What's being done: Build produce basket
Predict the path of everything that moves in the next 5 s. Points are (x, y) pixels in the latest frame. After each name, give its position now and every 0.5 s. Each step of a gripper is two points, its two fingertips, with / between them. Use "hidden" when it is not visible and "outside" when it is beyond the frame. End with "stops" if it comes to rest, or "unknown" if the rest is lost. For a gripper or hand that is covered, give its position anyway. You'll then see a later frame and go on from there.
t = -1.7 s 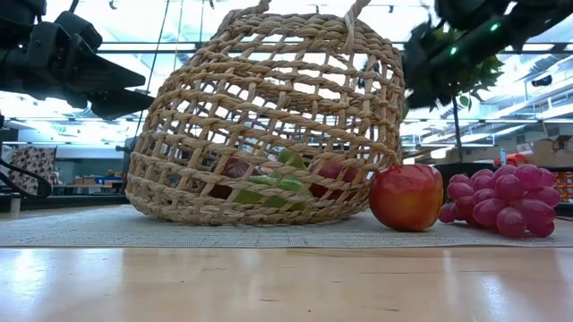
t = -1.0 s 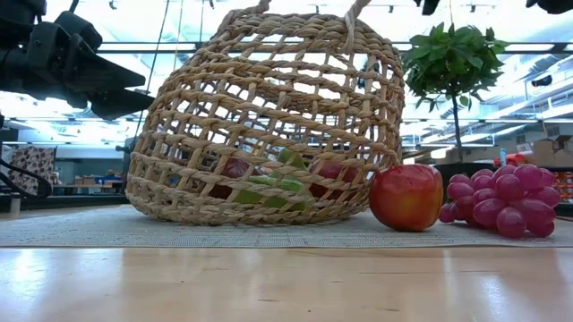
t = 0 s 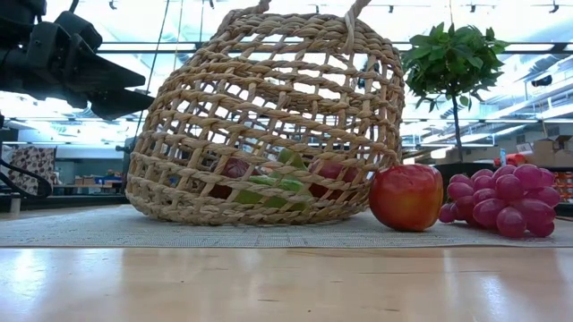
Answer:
green apple: hidden hidden (321, 1) (317, 4) (302, 1) (283, 22) (278, 67) (288, 110) (291, 129) (278, 173) (278, 173)
green banana: (273, 186) (273, 186) (273, 186) (273, 186) (273, 186) (273, 186) (273, 186) (273, 186) (268, 188) (247, 194) (248, 195)
robot's right gripper: outside outside outside outside/(335, 13) outside/(317, 9) outside/(304, 37) (252, 45)/(277, 65) (286, 98)/(298, 107) (285, 95)/(300, 104) (289, 69)/(305, 81) (305, 30)/(320, 42)

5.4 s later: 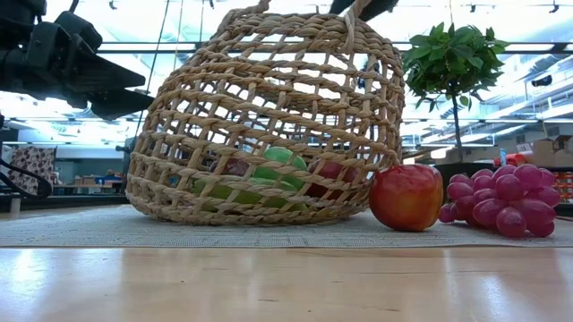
robot's right gripper: (334, 15)/(347, 31) (368, 24)/(381, 41) (395, 40)/(407, 58) (413, 60)/(425, 78) (423, 71)/(433, 91) (448, 56)/(452, 90) (474, 64)/(474, 97) (472, 23)/(466, 62) (504, 20)/(489, 64) (533, 60)/(499, 87) outside/(549, 80)

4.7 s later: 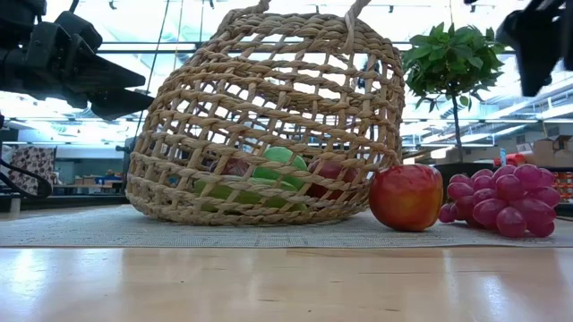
red apple: (406, 198) (406, 198) (406, 198) (406, 198) (408, 197) (412, 188) (428, 146) (443, 103) (450, 63) (422, 34) (394, 6)
purple grape bunch: (502, 200) (502, 200) (502, 200) (502, 200) (502, 200) (503, 200) (509, 200) (515, 200) stops
robot's right gripper: outside/(534, 95) outside/(533, 66) (529, 14)/(481, 60) (452, 148)/(445, 138) (422, 156)/(424, 160) (408, 187)/(413, 193) (417, 195)/(419, 199) (433, 96)/(426, 128) (461, 55)/(453, 81) (416, 27)/(428, 39) outside/(400, 3)

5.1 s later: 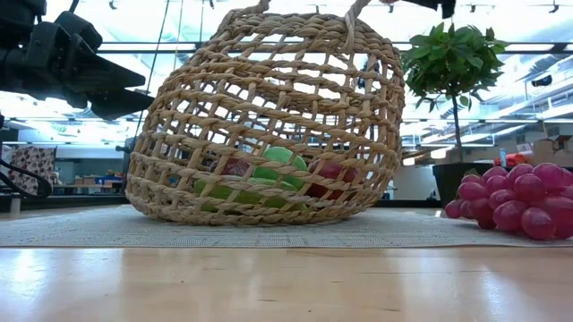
red apple: (389, 0) hidden hidden hidden hidden hidden hidden (322, 0) (294, 27) (277, 69) (262, 130)
robot's right gripper: outside outside outside outside outside outside outside outside (277, 29)/(281, 16) (276, 74)/(281, 71) (278, 82)/(286, 84)

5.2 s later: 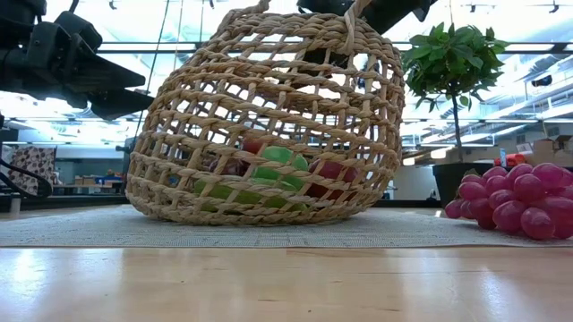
red apple: (253, 158) (250, 170) (249, 174) stops
robot's right gripper: (281, 83)/(289, 86) outside/(308, 21) (393, 4)/(394, 36) (438, 46)/(438, 73) (465, 78)/(464, 101) (570, 117)/(571, 136) outside outside outside outside (560, 129)/outside

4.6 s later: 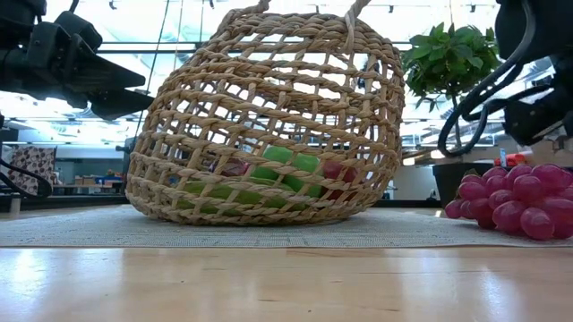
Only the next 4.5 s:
yellow-red peach: hidden hidden (475, 38) (431, 12) (406, 0) hidden hidden (300, 0) hidden (292, 6)
robot's right gripper: outside (526, 104)/(542, 118) (443, 25)/(459, 53) (416, 3)/(425, 23) outside outside outside outside outside outside

